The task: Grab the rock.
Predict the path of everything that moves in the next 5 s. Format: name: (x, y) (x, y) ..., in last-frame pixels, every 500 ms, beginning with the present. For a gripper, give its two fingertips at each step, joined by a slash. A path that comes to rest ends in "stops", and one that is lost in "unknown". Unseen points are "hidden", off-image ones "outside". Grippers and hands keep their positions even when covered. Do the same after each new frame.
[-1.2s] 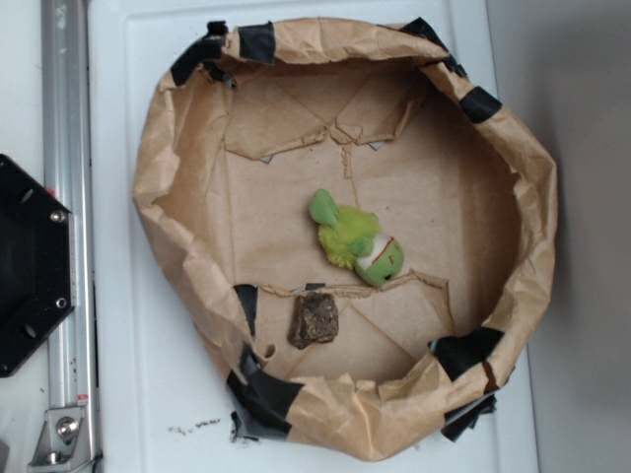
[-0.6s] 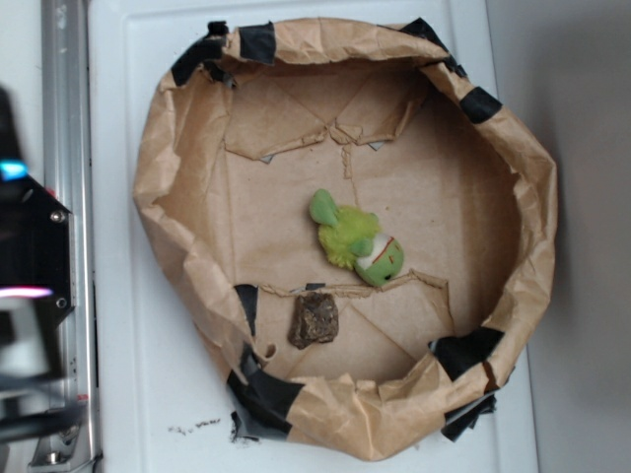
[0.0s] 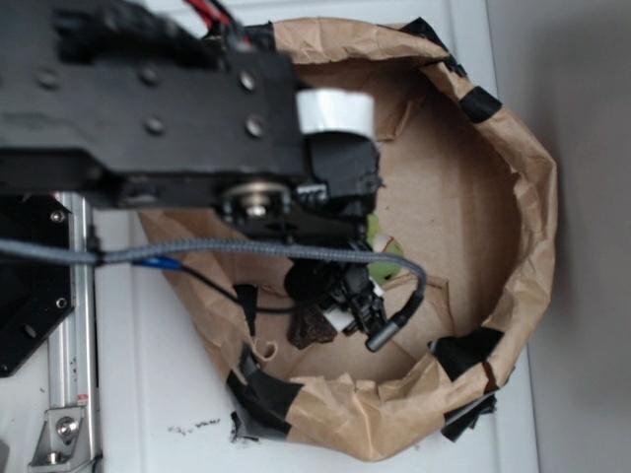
brown rock: (314, 319) hidden hidden hidden hidden (435, 318) (435, 318) hidden hidden hidden hidden
green plush toy: (357, 239) (357, 239) (355, 244) hidden hidden hidden hidden (391, 198) (391, 198) hidden hidden
black robot gripper: (276, 236)/(345, 197) (280, 317)/(349, 278) (301, 335)/(360, 304) (356, 277)/(425, 268) (373, 235)/(452, 245) (335, 217)/(421, 243) (337, 228)/(414, 267) (378, 293)/(451, 320) (396, 310)/(456, 335) (380, 273)/(430, 289) (370, 251)/(414, 261)

